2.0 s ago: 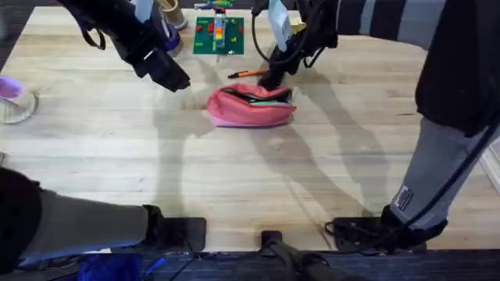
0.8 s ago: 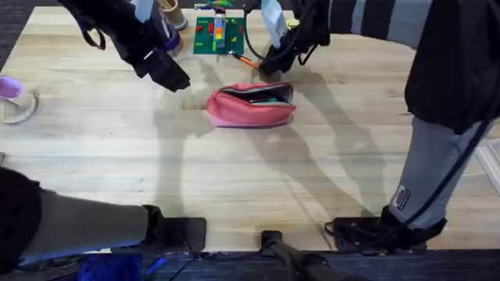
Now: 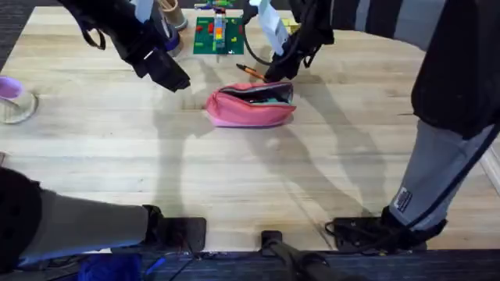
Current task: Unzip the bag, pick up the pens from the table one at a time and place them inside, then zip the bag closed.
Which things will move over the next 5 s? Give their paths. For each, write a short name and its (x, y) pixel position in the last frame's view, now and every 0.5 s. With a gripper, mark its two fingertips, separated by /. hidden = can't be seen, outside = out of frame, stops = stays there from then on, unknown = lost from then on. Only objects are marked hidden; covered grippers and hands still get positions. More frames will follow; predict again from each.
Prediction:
orange pen with black tip: (255, 74) (281, 70) (290, 52) (296, 60) (293, 84) (285, 92) (262, 95) hidden (243, 110) (243, 110) hidden
robot's right gripper: (267, 79)/(267, 79) (289, 74)/(289, 74) (299, 56)/(299, 56) (312, 58)/(312, 57) (315, 86)/(315, 86) (304, 90)/(304, 90) (281, 93)/(281, 93) (247, 104)/(247, 104) (249, 120)/(243, 91) (249, 121)/(243, 91) (248, 112)/(243, 79)

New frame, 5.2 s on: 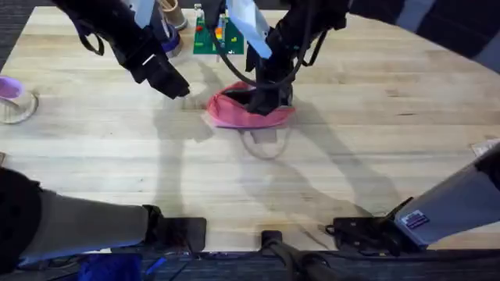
robot's left gripper: (169, 60)/(188, 88) (159, 57)/(177, 93) (148, 78)/(164, 118) (166, 88)/(177, 127) (168, 86)/(179, 123) stops
robot's right gripper: (245, 105)/(245, 70) (245, 103)/(248, 67) (244, 94)/(252, 57) (244, 83)/(260, 44) (228, 77)/(263, 62) (199, 96)/(251, 94) (197, 91)/(246, 103) (196, 93)/(245, 105) (187, 94)/(234, 106) (180, 101)/(221, 110) (186, 92)/(224, 103)

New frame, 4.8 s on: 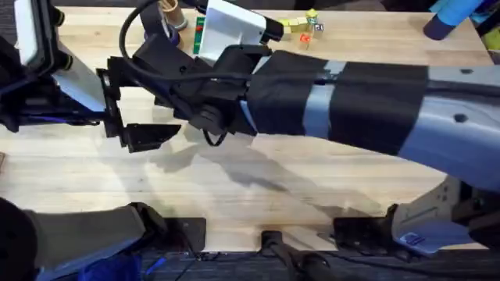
robot's left gripper: (168, 85)/(179, 123) (168, 85)/(179, 123) (168, 85)/(179, 123) (168, 85)/(179, 123) (168, 85)/(179, 123) (168, 85)/(179, 123) (168, 85)/(179, 123) (168, 86)/(179, 124) (185, 96)/(191, 127) (201, 91)/(205, 123) (211, 85)/(216, 114)
robot's right gripper: (183, 98)/(222, 107) (193, 89)/(227, 100) (208, 93)/(219, 97) (215, 96)/(215, 96) (214, 93)/(214, 93) (209, 95)/(209, 95) (207, 96)/(207, 96) stops

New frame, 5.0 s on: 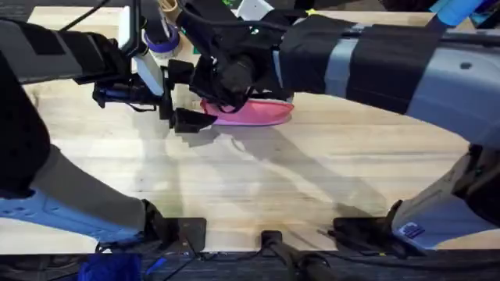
pink zippered pencil bag: (249, 104) (249, 104) (249, 103) (254, 101) (259, 98) (260, 95) (258, 97) (256, 99) stops
robot's left gripper: (211, 85)/(216, 114) (213, 101)/(213, 101) (214, 101)/(214, 101) (217, 98)/(217, 98) (221, 98)/(221, 98) (223, 97)/(223, 97) (221, 100)/(221, 100) (214, 100)/(214, 100) (214, 100)/(214, 101) (211, 92)/(216, 119) (185, 78)/(200, 105)
robot's right gripper: (204, 95)/(204, 95) (203, 94)/(204, 94) (208, 91)/(208, 91) (235, 78)/(235, 78) (284, 71)/(284, 71) (314, 66)/(314, 66) (329, 77)/(329, 77) (355, 60)/(355, 60) (337, 47)/(386, 40) (336, 50)/(386, 42) (335, 49)/(385, 38)

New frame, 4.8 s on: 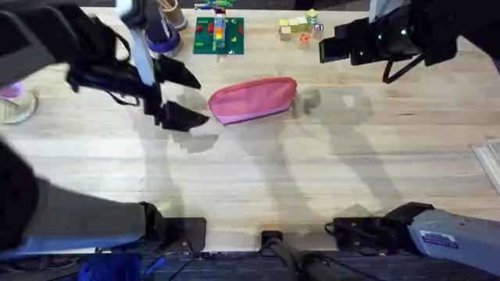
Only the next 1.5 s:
robot's left gripper: (201, 88)/(208, 116) (145, 75)/(179, 92) (122, 85)/(167, 97) (121, 86)/(166, 97)
robot's right gripper: (336, 51)/(385, 42) (342, 54)/(396, 39) (347, 56)/(403, 41) (347, 56)/(403, 41)

